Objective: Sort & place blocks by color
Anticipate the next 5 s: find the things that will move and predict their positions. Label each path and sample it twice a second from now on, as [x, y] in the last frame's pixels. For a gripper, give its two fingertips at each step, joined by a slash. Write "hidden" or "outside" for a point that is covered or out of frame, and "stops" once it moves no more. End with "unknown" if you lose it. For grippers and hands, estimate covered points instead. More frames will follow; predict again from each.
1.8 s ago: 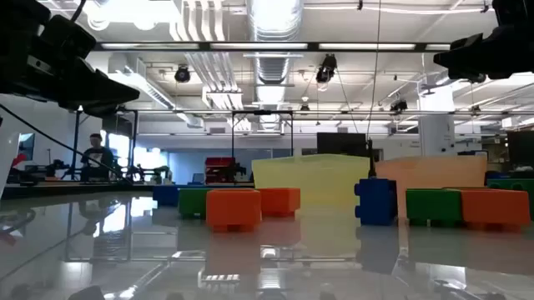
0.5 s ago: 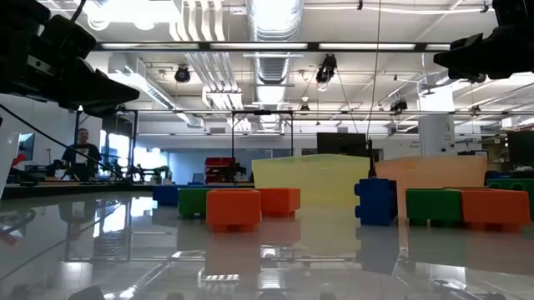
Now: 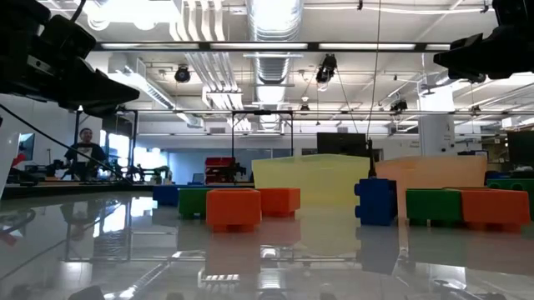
robot's left gripper: [133, 103]/[133, 103] [133, 103]/[133, 103] [133, 103]/[133, 103] [140, 41]/[139, 41] [137, 21]/[137, 20] outside outside outside outside stops
robot's right gripper: [438, 76]/[434, 76] [438, 76]/[434, 76] [440, 73]/[437, 75] [434, 62]/[432, 66] [424, 55]/[422, 59] [395, 25]/[392, 28] [358, 3]/[355, 7] [336, 14]/[335, 15] [390, 60]/[390, 60] [381, 85]/[379, 86] [392, 118]/[354, 119]

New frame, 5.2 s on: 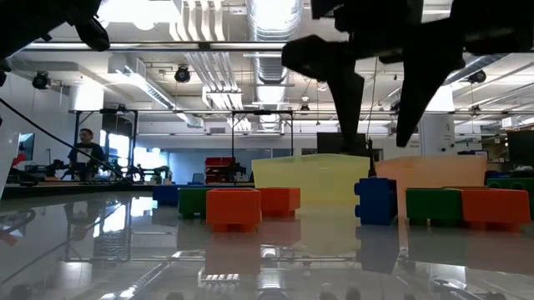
blue block: [375, 202] [372, 201] [369, 200] [365, 194] [359, 177] [323, 149] [295, 136] [294, 145] hidden hidden hidden
robot's right gripper: [397, 149]/[352, 146] [393, 169]/[347, 165] [388, 191]/[342, 187] [381, 196]/[349, 195] [371, 186]/[357, 186] [299, 115]/[299, 116] [299, 137]/[303, 137] [298, 153]/[302, 153] [298, 169]/[303, 169] [292, 170]/[303, 170] [287, 132]/[296, 133]

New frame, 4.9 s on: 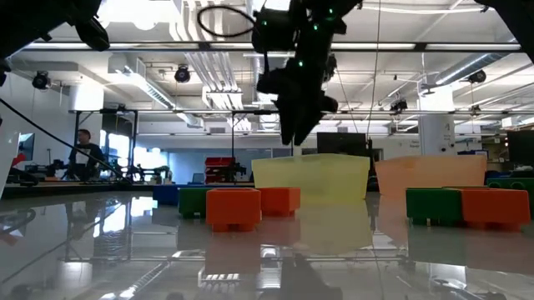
green block: [469, 203] [469, 203] [469, 203] [469, 203] [469, 203] [448, 169] [415, 122] [401, 113] [412, 136] hidden hidden
robot's right gripper: [286, 140]/[296, 141] [305, 107]/[313, 116] [386, 127]/[393, 130] [451, 177]/[450, 169] [474, 209]/[471, 199] [462, 199]/[461, 195] [379, 108]/[391, 112] [383, 115]/[395, 117] [403, 155]/[415, 155] [401, 180]/[416, 180] [394, 158]/[413, 160]

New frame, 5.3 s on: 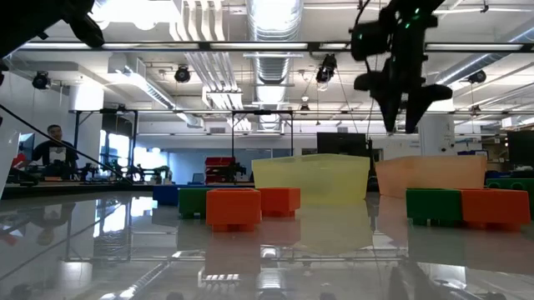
long blue block: [178, 196] [178, 196] [178, 196] [178, 196] [178, 196] [178, 196] [178, 196] [177, 196] [176, 196] [223, 171] [271, 147]
robot's left gripper: outside outside outside outside [212, 52]/[212, 51] [189, 132]/[188, 132] [202, 165]/[180, 170] [208, 187]/[184, 196] [199, 200]/[179, 208] [217, 165]/[205, 168] [296, 59]/[290, 56]
robot's right gripper: [389, 129]/[405, 131] [362, 90]/[370, 97] [363, 52]/[362, 58] [378, 15]/[376, 17] [395, 10]/[394, 11] [401, 4]/[399, 6] [403, 5]/[401, 7] [403, 6]/[401, 8] [403, 9]/[401, 11] [406, 19]/[403, 21] [417, 11]/[415, 14]

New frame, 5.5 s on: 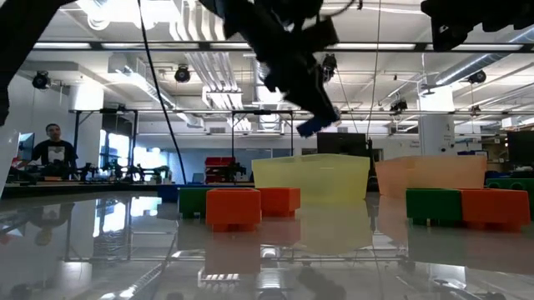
robot's left gripper: [331, 120]/[329, 122] [321, 150]/[319, 154] [322, 137]/[320, 141] [336, 54]/[337, 50] [308, 32]/[311, 21] [305, 33]/[308, 22] [304, 34]/[307, 24] [301, 33]/[303, 25] [291, 26]/[293, 18] [285, 30]/[286, 22] [285, 30]/[286, 22]
robot's right gripper: [427, 3]/[424, 5] [427, 4]/[424, 6] [428, 8]/[425, 11] [421, 43]/[418, 45] [410, 76]/[409, 79] [494, 131]/[493, 132] [500, 124]/[501, 129] [523, 146]/[530, 149] [512, 161]/[524, 163] [505, 187]/[516, 183] [488, 194]/[499, 189]

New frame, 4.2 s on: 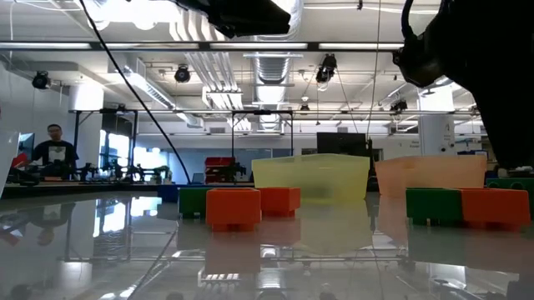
long green block: [519, 198] [518, 201] [517, 203] [514, 204] [490, 175] [384, 74] hidden hidden hidden hidden hidden
robot's left gripper: [286, 28]/[287, 20] [285, 30]/[286, 22] [285, 30]/[286, 22] [285, 30]/[286, 22] [286, 27]/[287, 17] outside outside outside outside outside outside
robot's right gripper: [507, 165]/[519, 167] [493, 192]/[504, 187] [482, 201]/[494, 196] [476, 214]/[488, 210] [447, 189]/[451, 188] [348, 57]/[349, 64] outside outside outside outside outside

